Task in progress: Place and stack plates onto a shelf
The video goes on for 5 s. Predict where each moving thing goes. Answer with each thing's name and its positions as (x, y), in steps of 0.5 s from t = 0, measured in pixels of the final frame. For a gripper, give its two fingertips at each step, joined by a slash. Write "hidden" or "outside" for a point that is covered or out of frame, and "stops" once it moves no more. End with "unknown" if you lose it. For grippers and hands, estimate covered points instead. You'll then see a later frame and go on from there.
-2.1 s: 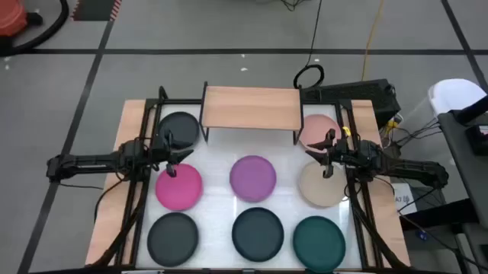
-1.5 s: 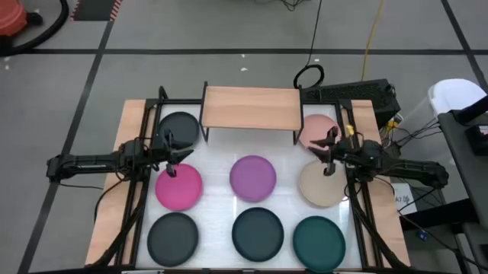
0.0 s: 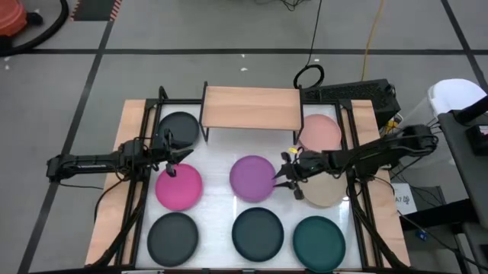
purple plate: (252, 178) (252, 178) (262, 169) (260, 149) (266, 115) (270, 106) stops
robot's right gripper: (273, 187)/(271, 181) (271, 194)/(269, 188) (269, 190)/(269, 189) (266, 181)/(266, 181) (265, 128)/(265, 128) (266, 128)/(266, 128) (265, 131)/(266, 126) (276, 126)/(277, 118) (286, 150)/(286, 142) stops

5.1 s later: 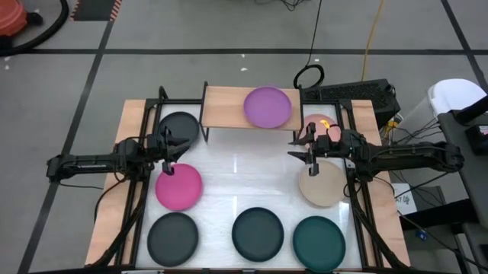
magenta plate: (178, 186) (178, 186) (178, 186) (178, 186) (185, 188) (204, 185) (223, 167) (242, 139) (260, 110) (267, 100) (267, 102)
robot's left gripper: (190, 140)/(190, 147) (188, 132)/(190, 138) (187, 142)/(190, 147) (188, 159)/(190, 165) (192, 164)/(193, 170) (198, 166)/(198, 167) (222, 122)/(222, 123) (240, 78)/(240, 78) (249, 81)/(250, 81) (250, 82)/(252, 83) (250, 74)/(254, 81)

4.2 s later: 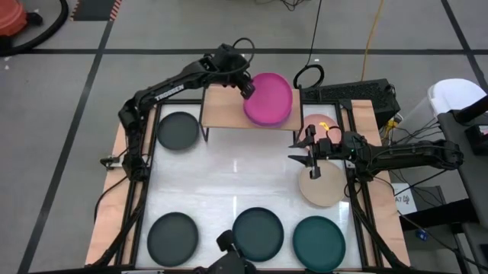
light pink plate: (319, 133) (319, 133) (319, 133) (319, 133) (319, 133) (319, 133) (320, 131) (328, 111) (319, 72) (271, 80) (276, 93)
robot's left gripper: (251, 80)/(251, 81) (250, 82)/(253, 86) (250, 71)/(253, 78) (238, 114)/(240, 119) (230, 131)/(231, 136) (215, 129)/(217, 134) stops
robot's right gripper: (288, 155)/(287, 147) (288, 155)/(287, 147) (286, 155)/(286, 148) (298, 150)/(300, 143) (306, 150)/(309, 144) (305, 148)/(309, 143) (308, 147)/(309, 146) (316, 125)/(316, 125) (305, 89)/(305, 89) (266, 100)/(266, 100) (268, 114)/(268, 114)

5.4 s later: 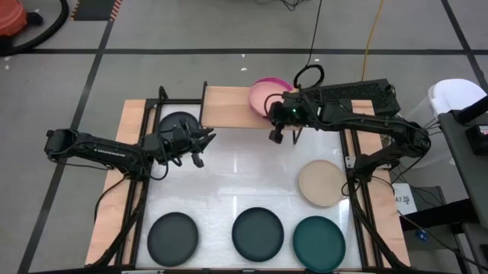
dark gray plate: (178, 131) (178, 131) (178, 131) (178, 131) (178, 131) (177, 130) (177, 128) (177, 128) (177, 128) (177, 128) (186, 119)
robot's left gripper: (214, 129)/(216, 134) (214, 129)/(216, 134) (214, 130)/(216, 134) (212, 136)/(214, 140) (195, 144)/(199, 147) (187, 150)/(191, 153) (185, 146)/(188, 149) (190, 149)/(190, 149) (187, 144)/(188, 145) (184, 142)/(189, 147) (182, 146)/(182, 146)
robot's right gripper: (265, 117)/(265, 117) (263, 116)/(263, 116) (264, 118)/(266, 114) (270, 126)/(272, 119) (286, 143)/(288, 135) (288, 145)/(290, 138) stops

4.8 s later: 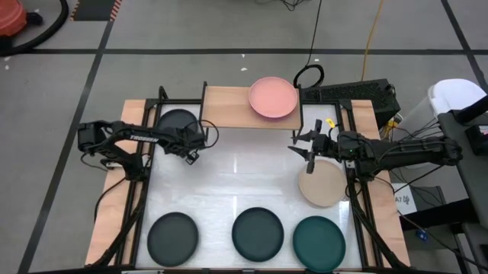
dark gray plate: (177, 128) (199, 106) (222, 85) (244, 71) (268, 85) (274, 96) stops
robot's left gripper: (179, 144)/(182, 148) (179, 133)/(179, 134) (204, 99)/(204, 100) (250, 95)/(250, 95) (264, 109)/(264, 110) (267, 112)/(267, 114) (265, 107)/(265, 115) (260, 101)/(263, 112) (245, 129)/(248, 139) (239, 143)/(243, 153) (212, 134)/(217, 143)
robot's right gripper: (288, 146)/(290, 138) (288, 146)/(290, 139) (290, 145)/(292, 137) (298, 141)/(300, 133) (303, 140)/(305, 132) (303, 140)/(305, 132) (303, 140)/(305, 132) (302, 141)/(304, 133) (301, 142)/(303, 134) (291, 148)/(292, 141) (294, 163)/(294, 156)

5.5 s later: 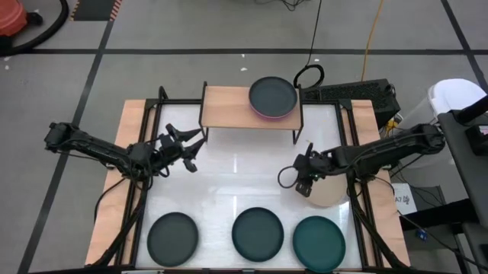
beige plate: (323, 183) (323, 183) (321, 183) (310, 179) (298, 176) (284, 166) (257, 132) (226, 101) stops
robot's left gripper: (201, 130)/(206, 138) (201, 130)/(206, 138) (202, 131)/(206, 139) (203, 133)/(207, 142) (204, 138)/(207, 147) (204, 142)/(207, 151) (203, 138)/(206, 147) (199, 136)/(202, 146) (199, 137)/(202, 146) (199, 137)/(202, 146) (207, 143)/(211, 153)
robot's right gripper: (297, 181)/(299, 175) (298, 181)/(302, 176) (299, 181)/(303, 176) (296, 185)/(301, 181) (299, 186)/(300, 184) (285, 185)/(285, 185) (268, 149)/(268, 149) (227, 119)/(227, 119) (227, 122)/(227, 122) (228, 123)/(228, 119) (238, 124)/(238, 116)

